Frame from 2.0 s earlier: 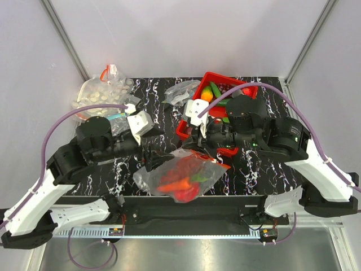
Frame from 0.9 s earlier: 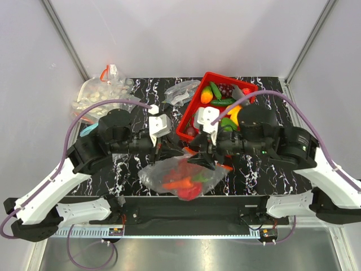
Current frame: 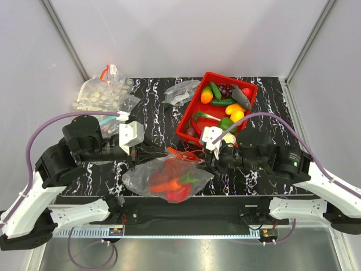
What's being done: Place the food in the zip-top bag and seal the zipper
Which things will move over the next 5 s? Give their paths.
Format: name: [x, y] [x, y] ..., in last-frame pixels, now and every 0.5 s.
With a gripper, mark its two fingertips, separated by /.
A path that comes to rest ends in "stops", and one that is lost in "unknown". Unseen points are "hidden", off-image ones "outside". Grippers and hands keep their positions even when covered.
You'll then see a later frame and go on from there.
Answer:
clear zip-top bag with orange zipper: [168, 176] [169, 176] [175, 175] [182, 175] [189, 176] [192, 180] [194, 181] [195, 182] [197, 183] [199, 185] [196, 187]
orange toy carrot: [170, 185] [165, 184] [173, 184] [181, 183] [188, 184] [191, 187] [194, 187] [197, 187] [196, 187] [195, 188] [194, 191]
red toy bell pepper: [178, 192] [171, 193] [179, 193] [186, 194] [195, 195] [198, 197] [201, 197] [205, 197] [204, 198] [204, 199] [202, 202]
red toy lobster: [168, 172] [164, 171] [170, 171] [176, 171] [183, 172] [186, 176] [186, 177] [187, 176] [188, 177] [189, 178] [187, 182]
robot's left gripper: [167, 154]/[167, 154] [165, 153]/[165, 153] [166, 145]/[166, 145] [165, 134]/[174, 152] [167, 125]/[178, 148] [183, 141]/[187, 167] [188, 154]/[189, 163] [187, 161]/[187, 161] [182, 163]/[182, 163] [186, 155]/[186, 176] [196, 160]/[195, 176]
robot's right gripper: [197, 166]/[199, 157] [194, 170]/[194, 168] [191, 168]/[191, 167] [194, 168]/[194, 166] [195, 170]/[195, 168] [196, 171]/[196, 169] [198, 173]/[199, 171] [198, 177]/[200, 166] [199, 173]/[199, 172] [198, 173]/[198, 173] [199, 176]/[199, 176]

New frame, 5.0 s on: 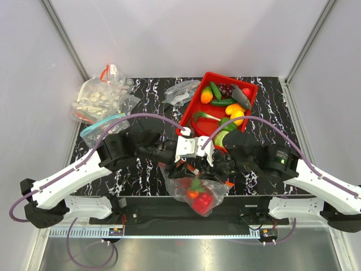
clear zip-top bag with orange zipper: [196, 187] [199, 184] [198, 188] [198, 184] [197, 180] [197, 177] [198, 174] [195, 172] [183, 170] [183, 168] [185, 157]
orange toy carrot: [194, 191] [196, 189] [194, 191] [196, 187] [199, 183] [200, 180] [203, 177] [201, 176] [188, 178] [188, 177] [185, 166]
red toy bell pepper: [202, 202] [206, 200] [203, 204] [206, 198] [208, 193] [210, 188] [212, 185] [211, 185] [198, 184] [197, 183] [194, 173]
red toy lobster: [187, 182] [188, 180] [189, 183] [187, 179] [186, 175] [184, 170] [185, 167] [183, 165] [173, 162] [175, 160] [178, 148]
robot's left gripper: [197, 160]/[195, 176] [192, 152]/[192, 175] [198, 161]/[197, 174] [197, 172]/[197, 172] [193, 165]/[193, 165] [185, 155]/[185, 156] [168, 151]/[168, 151] [164, 149]/[165, 149] [163, 145]/[163, 145] [168, 141]/[168, 141] [167, 119]/[167, 119]
robot's right gripper: [199, 176]/[199, 176] [201, 174]/[201, 174] [199, 176]/[199, 176] [199, 176]/[199, 176] [199, 171]/[199, 171] [207, 164]/[207, 164] [211, 160]/[211, 160] [208, 159]/[208, 159] [201, 170]/[214, 151] [202, 162]/[218, 144] [203, 155]/[221, 139]

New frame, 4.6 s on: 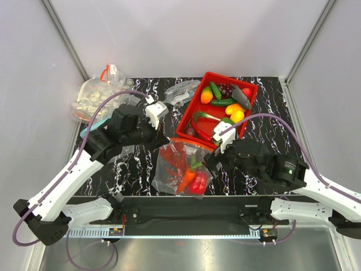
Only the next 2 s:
clear zip-top bag with orange zipper: [183, 168] [185, 156] [183, 152] [179, 160] [177, 161]
orange toy carrot: [188, 177] [185, 165] [182, 161] [179, 169] [178, 169]
red toy bell pepper: [197, 182] [194, 171] [190, 168] [189, 173] [189, 171]
red toy lobster: [175, 159] [178, 146] [176, 142] [168, 151] [166, 153]
robot's left gripper: [168, 141]/[168, 141] [172, 116]/[172, 116] [162, 99]/[181, 105] [125, 138]/[145, 144] [118, 143]/[138, 149]
robot's right gripper: [203, 161]/[219, 144] [203, 154]/[221, 139] [204, 152]/[223, 139] [215, 144]/[237, 136] [221, 147]/[243, 140]

